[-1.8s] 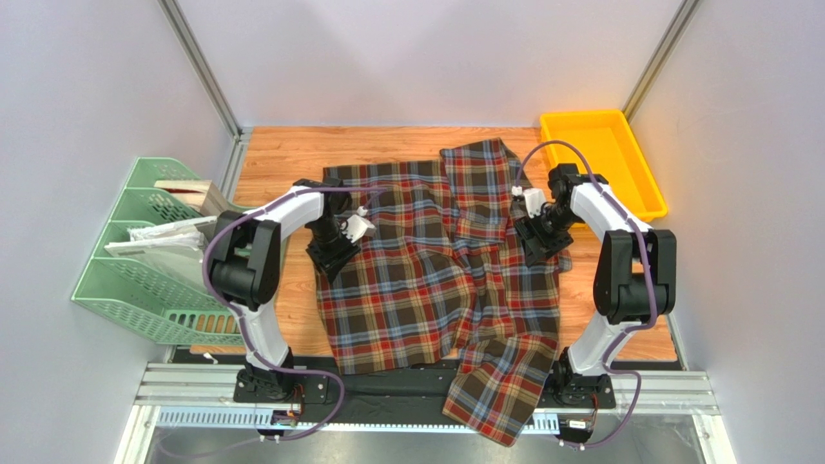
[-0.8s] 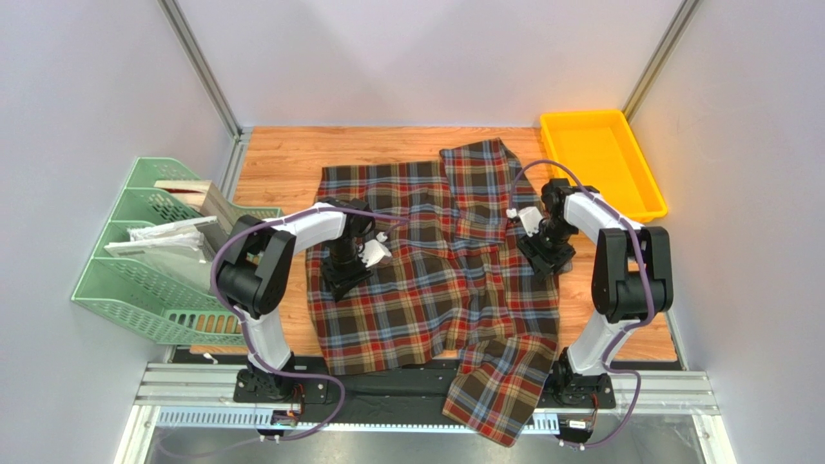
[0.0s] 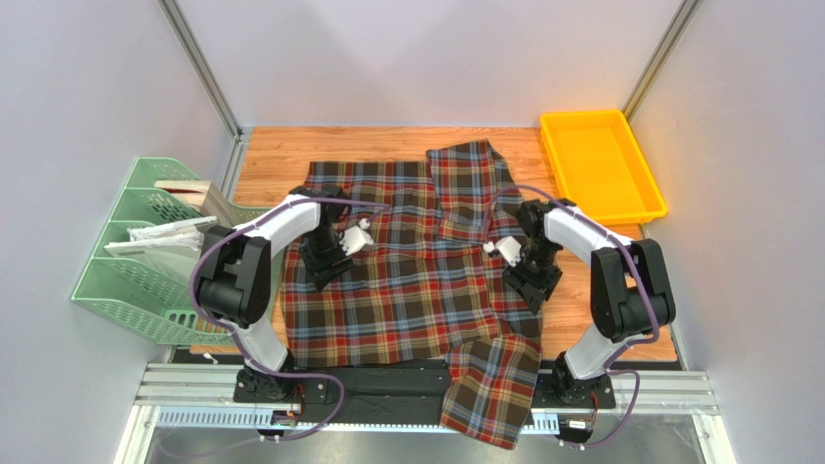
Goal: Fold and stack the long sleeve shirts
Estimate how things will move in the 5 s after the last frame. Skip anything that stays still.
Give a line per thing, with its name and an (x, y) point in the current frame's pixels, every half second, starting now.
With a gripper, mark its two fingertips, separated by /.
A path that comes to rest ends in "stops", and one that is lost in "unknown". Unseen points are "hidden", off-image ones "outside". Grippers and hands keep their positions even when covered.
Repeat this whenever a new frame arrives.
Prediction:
robot's left gripper: (312, 273)/(320, 290) (328, 221)/(341, 237) (325, 280)/(335, 295) (339, 249)/(353, 266) (314, 169)/(342, 186) (311, 154)/(335, 169) (319, 148)/(337, 157) (312, 170)/(329, 176) (309, 165)/(325, 171) (320, 171)/(332, 178) (326, 176)/(329, 178)
robot's right gripper: (535, 312)/(544, 300) (504, 245)/(515, 237) (521, 287)/(533, 279) (514, 262)/(527, 255) (487, 246)/(500, 247) (480, 248)/(492, 251) (484, 241)/(496, 244) stops

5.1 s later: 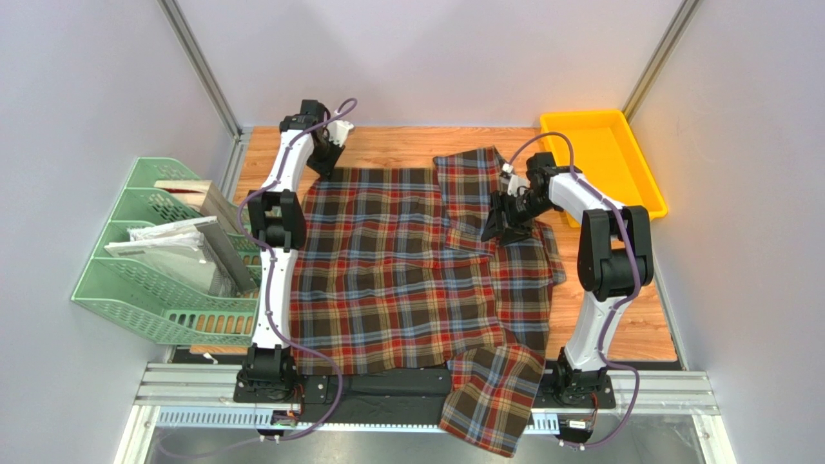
plaid long sleeve shirt: (427, 285) (427, 285) (427, 285) (427, 285) (425, 286) (425, 297) (427, 304) stops
robot's left gripper: (326, 176)/(329, 178) (326, 177)/(329, 178) (327, 178)/(328, 178) (326, 174)/(326, 174) (322, 166)/(322, 166) (315, 185)/(315, 185) (315, 215)/(315, 215) (308, 222)/(312, 232) (352, 206)/(364, 234) (413, 232)/(430, 266) (451, 233)/(469, 267)
robot's right gripper: (483, 240)/(498, 244) (481, 240)/(497, 244) (483, 235)/(483, 235) (490, 187)/(490, 187) (517, 180)/(517, 180) (526, 224)/(526, 224) (540, 240)/(540, 240) (522, 260)/(522, 260) (486, 248)/(486, 248) (468, 236)/(468, 236) (465, 237)/(465, 237)

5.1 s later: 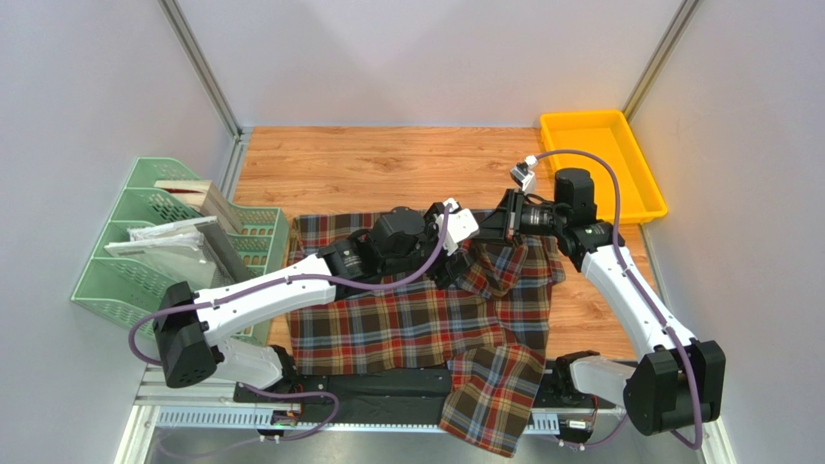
plaid long sleeve shirt: (427, 305) (427, 305) (427, 305) (427, 305) (427, 305) (427, 305) (427, 305) (427, 305) (429, 297) (433, 251) (433, 246)
robot's left gripper: (454, 234)/(471, 266) (457, 254)/(457, 254) (453, 326)/(453, 326) (470, 310)/(470, 310) (390, 245)/(390, 245) (365, 242)/(365, 242) (344, 237)/(346, 237) (329, 240)/(341, 247) (327, 261)/(336, 267) (332, 200)/(340, 204) (321, 210)/(336, 227)
robot's right gripper: (465, 236)/(465, 236) (467, 244)/(468, 245) (502, 232)/(505, 229) (488, 233)/(490, 233) (491, 240)/(497, 240) (497, 246)/(504, 245) (501, 247)/(508, 246) (514, 249)/(520, 246) (521, 260)/(525, 258) (518, 211)/(525, 208) (524, 254)/(540, 235)

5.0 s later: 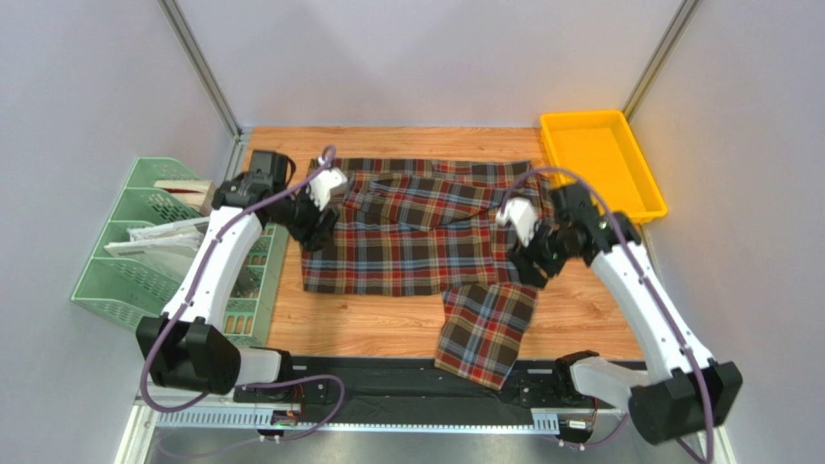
robot's left gripper: (321, 227)/(334, 244) (316, 275)/(326, 292) (311, 287)/(317, 305) (316, 290)/(316, 302) (311, 296)/(311, 296) (310, 289)/(311, 304) (315, 285)/(315, 285) (309, 297)/(309, 297) (314, 248)/(314, 248) (313, 235)/(313, 235) (313, 233)/(313, 233)
robot's right gripper: (523, 279)/(535, 259) (523, 329)/(529, 311) (525, 320)/(525, 320) (527, 319)/(527, 319) (529, 316)/(529, 316) (534, 319)/(534, 319) (534, 321)/(534, 321) (542, 322)/(542, 322) (536, 249)/(536, 249) (528, 215)/(528, 215) (529, 209)/(529, 209)

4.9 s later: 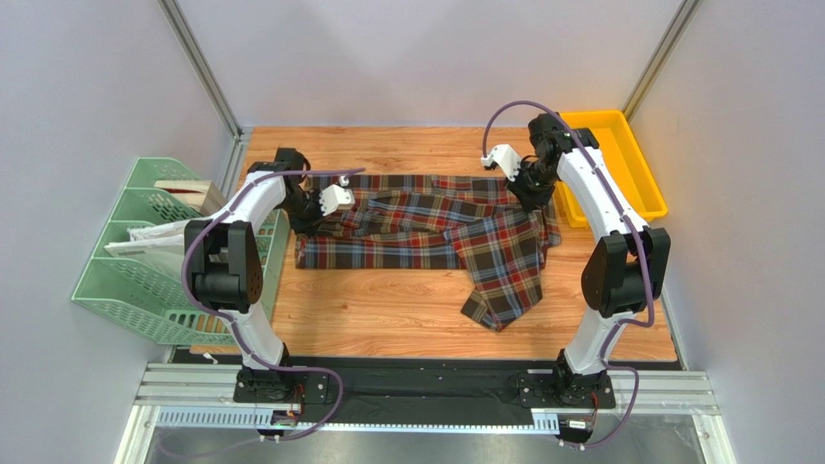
plaid long sleeve shirt: (437, 231) (437, 229) (437, 229) (437, 229) (437, 228) (437, 228) (437, 233) (436, 252) (434, 254) (434, 254) (429, 248)
robot's left gripper: (314, 234)/(314, 234) (314, 228)/(314, 228) (313, 229)/(313, 229) (314, 231)/(314, 231) (313, 226)/(315, 230) (308, 215)/(316, 224) (313, 249)/(316, 253) (309, 277)/(312, 281) (332, 239)/(339, 253) stops
robot's right gripper: (528, 210)/(528, 210) (530, 205)/(530, 205) (527, 204)/(527, 204) (525, 207)/(525, 207) (523, 214)/(526, 211) (527, 226)/(532, 223) (527, 254)/(532, 252) (534, 276)/(539, 273) (532, 304)/(541, 288) (520, 346)/(517, 321) (491, 275)/(491, 275)

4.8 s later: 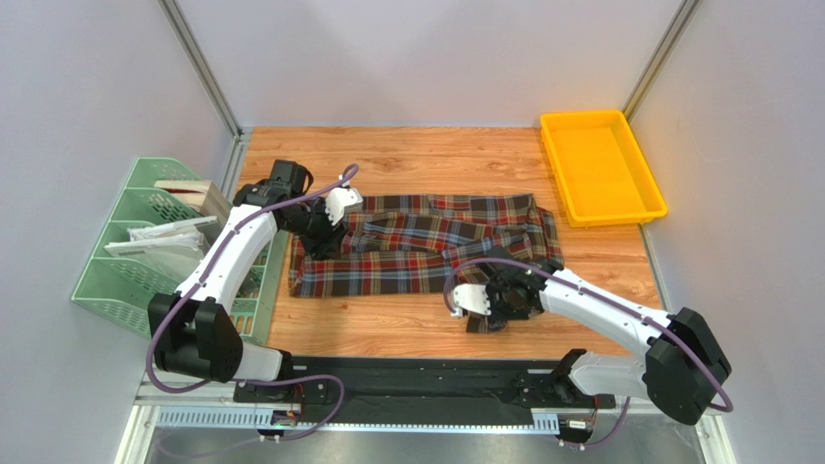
robot's left gripper: (334, 244)/(341, 257) (340, 240)/(348, 252) (348, 232)/(357, 244) (345, 232)/(355, 245) (344, 232)/(355, 245) (343, 234)/(354, 246) (343, 234)/(354, 246) (342, 219)/(354, 232) (344, 202)/(356, 216) (351, 220)/(368, 231) (363, 214)/(381, 197)
robot's right gripper: (510, 313)/(510, 313) (469, 234)/(468, 223) (484, 249)/(490, 243) (470, 271)/(479, 269) (465, 275)/(477, 274) (466, 271)/(480, 270) (465, 274)/(471, 275) (457, 210)/(457, 210) (448, 144)/(448, 144) (438, 191)/(438, 191) (429, 183)/(429, 183)

